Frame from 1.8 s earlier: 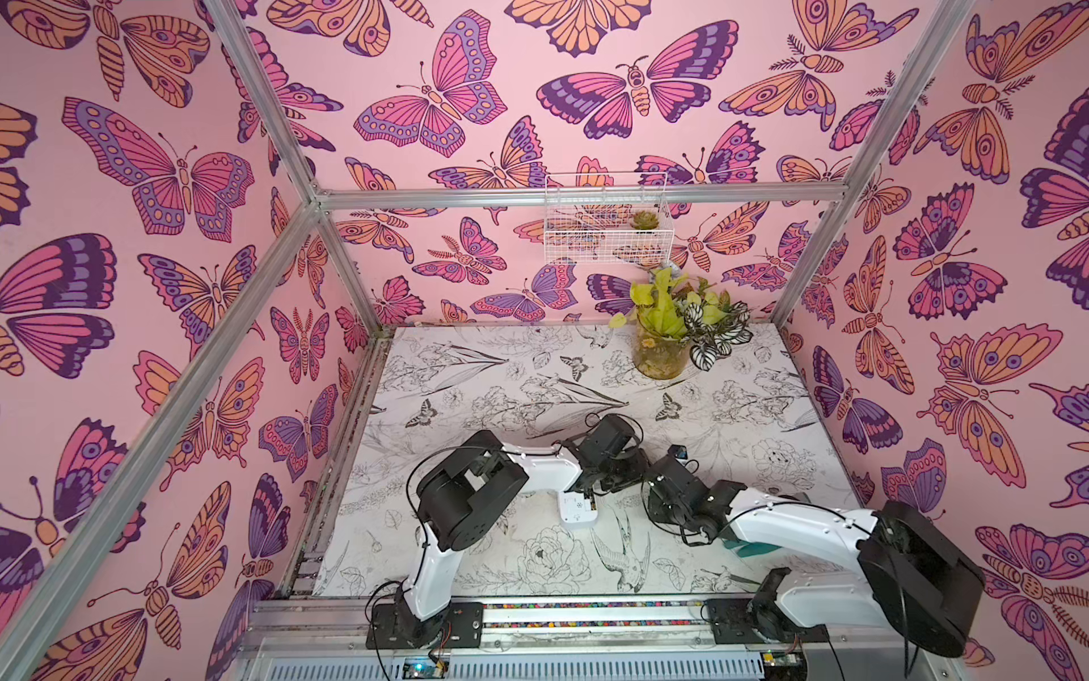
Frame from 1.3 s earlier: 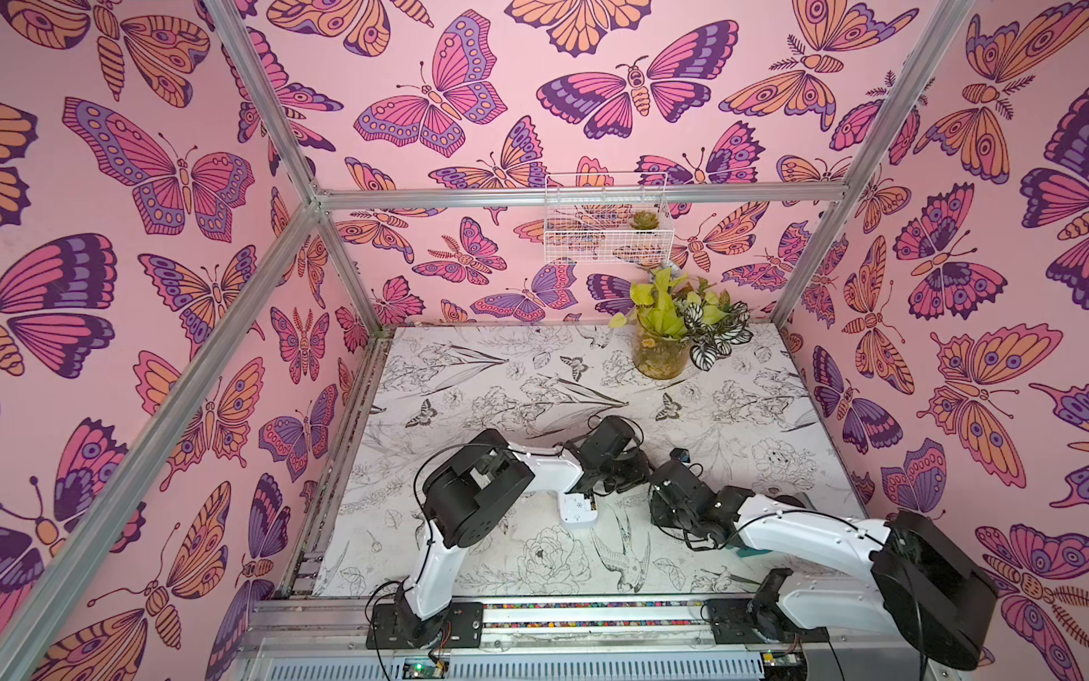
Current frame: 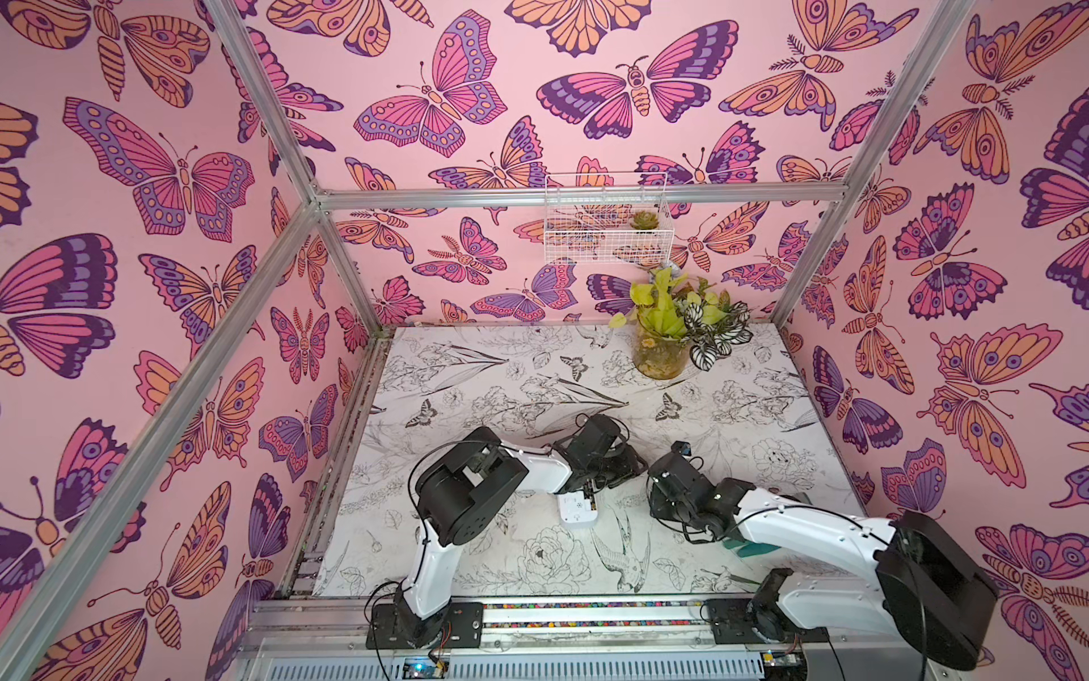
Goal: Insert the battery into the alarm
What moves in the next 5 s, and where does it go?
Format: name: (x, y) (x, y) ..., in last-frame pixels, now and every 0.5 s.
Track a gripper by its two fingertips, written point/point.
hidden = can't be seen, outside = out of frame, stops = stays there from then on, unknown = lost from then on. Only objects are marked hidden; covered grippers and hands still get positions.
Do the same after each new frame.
robot's left gripper: (635, 474)/(649, 467) (633, 473)/(647, 466) (635, 475)/(650, 467) (646, 489)/(663, 482) (629, 480)/(645, 472) (627, 477)/(643, 469) (627, 478)/(643, 470) (633, 487)/(650, 479) (630, 489)/(647, 482) (632, 492)/(649, 485) (636, 500)/(653, 493)
robot's right gripper: (649, 497)/(666, 500) (653, 502)/(667, 504) (653, 504)/(664, 506) (660, 516)/(670, 518) (652, 503)/(671, 507) (655, 510)/(669, 511) (651, 518)/(662, 518) (659, 529)/(675, 530) (651, 511)/(670, 513) (655, 524)/(666, 525) (651, 540)/(662, 541)

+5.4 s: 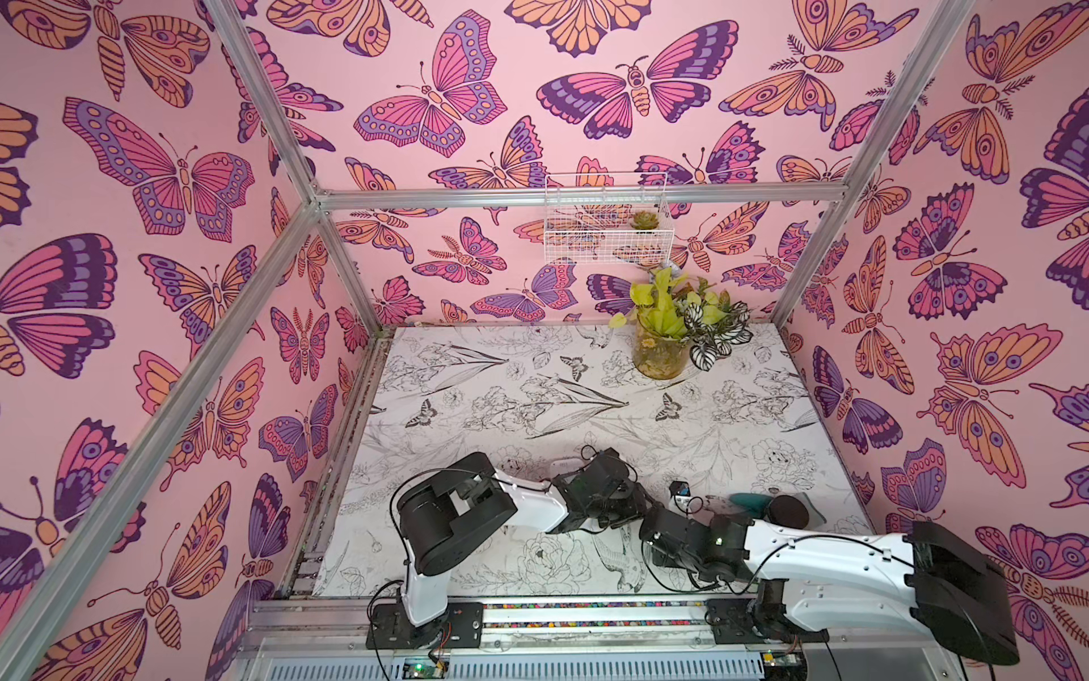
robot's left gripper: (640, 514)/(658, 507) (646, 524)/(664, 518) (650, 527)/(666, 520) (654, 524)/(669, 518) (640, 518)/(655, 512) (634, 516)/(650, 509) (638, 528)/(655, 522) (641, 541)/(658, 536) (649, 544)/(663, 539) stops

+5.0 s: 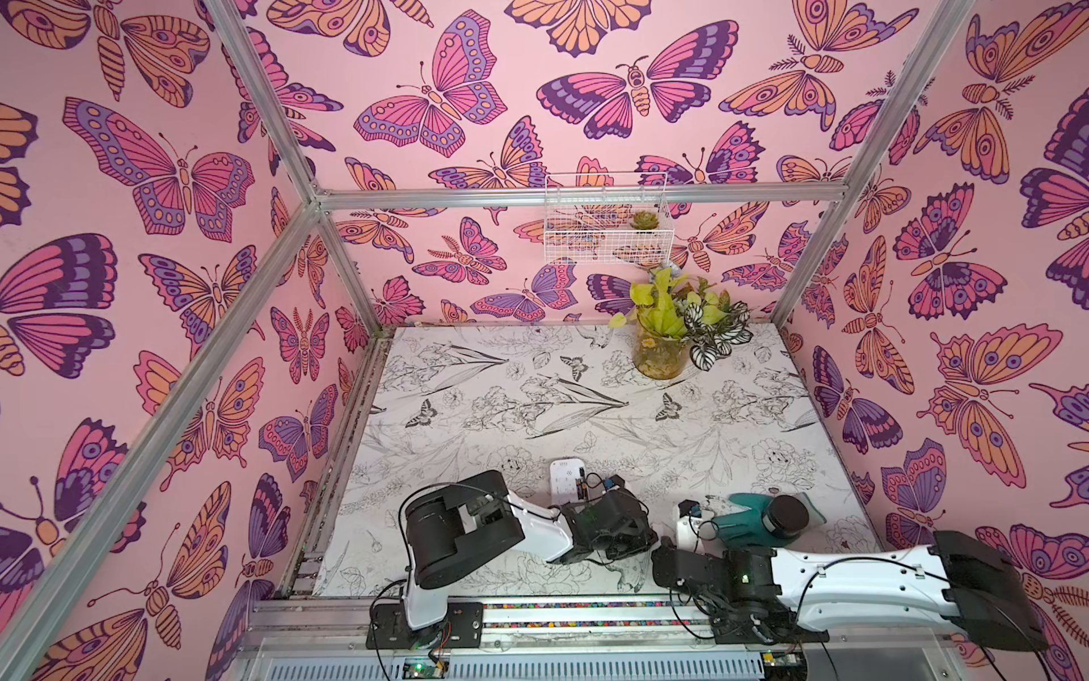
white battery cover: hidden (660, 545) (643, 488) (617, 449) (626, 431) (635, 426) (642, 429) (644, 435) (645, 449) (628, 490) (604, 494)
robot's left gripper: (655, 541)/(657, 540) (662, 535)/(663, 535) (648, 476)/(650, 476) (605, 433)/(606, 433) (624, 418)/(624, 418) (633, 416)/(633, 415) (638, 415)/(639, 414) (641, 414)/(641, 413) (580, 428)/(599, 416) (530, 502)/(557, 486) (548, 503)/(566, 490)
robot's right gripper: (651, 557)/(662, 560) (665, 532)/(686, 535) (693, 479)/(718, 489) (670, 454)/(685, 464) (661, 435)/(663, 442) (654, 420)/(652, 426) (650, 421)/(649, 424) (649, 422)/(648, 423) (646, 447)/(646, 447) (627, 486)/(628, 487) (602, 491)/(602, 491)

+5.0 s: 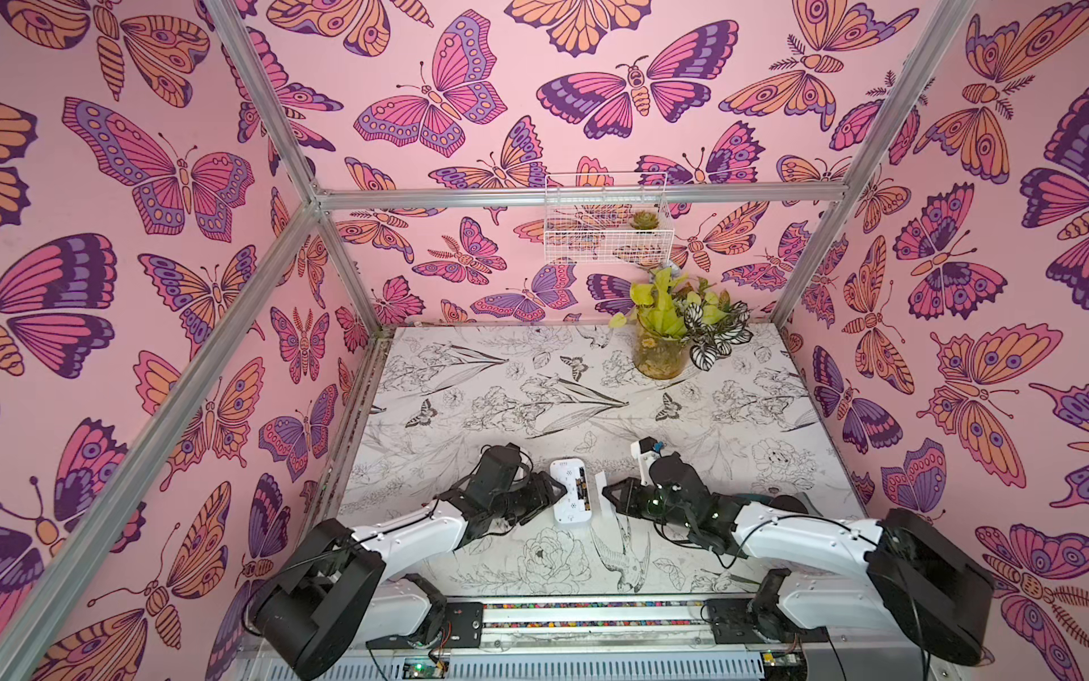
white battery cover: (604, 494) (580, 487) stops
robot's right gripper: (602, 491)/(602, 491) (578, 480)/(579, 480) (579, 481)/(579, 481) (580, 482)/(580, 482) (580, 482)/(580, 482) (582, 482)/(583, 482) (581, 482)/(581, 483) (578, 481)/(585, 484) (585, 486)/(595, 489) (584, 484)/(592, 486) (577, 485)/(583, 486)

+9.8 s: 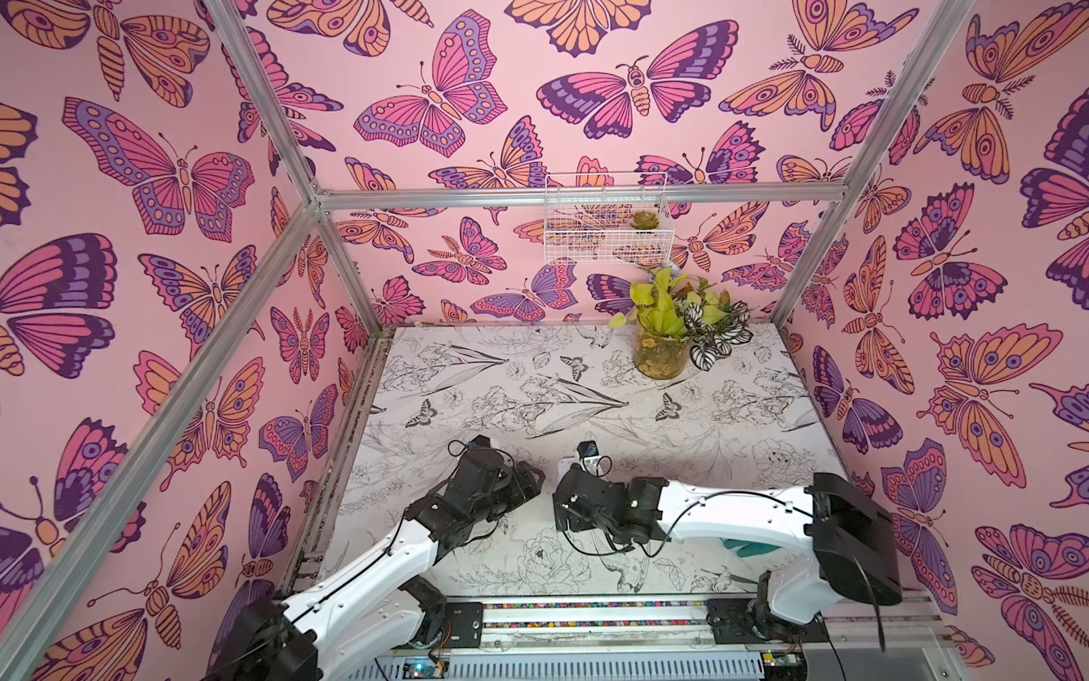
white alarm clock: (578, 489) (577, 489) (579, 488) (581, 487) (584, 487) (578, 487) (538, 485) (516, 473) (529, 476) (542, 478) (544, 477)
robot's left gripper: (516, 491)/(542, 474) (501, 501)/(528, 481) (503, 502)/(530, 483) (514, 501)/(541, 480) (544, 498)/(569, 481) (562, 492)/(576, 483) (531, 470)/(551, 465) (507, 453)/(525, 461) (527, 452)/(550, 470) (552, 452)/(588, 471) (478, 424)/(526, 422)
robot's right gripper: (554, 505)/(597, 499) (556, 507)/(600, 500) (559, 510)/(596, 505) (565, 510)/(599, 507) (569, 512)/(600, 509) (564, 515)/(593, 511) (596, 495)/(630, 491) (679, 480)/(716, 486) (690, 481)/(729, 488) (692, 480)/(733, 485) (675, 446)/(727, 445)

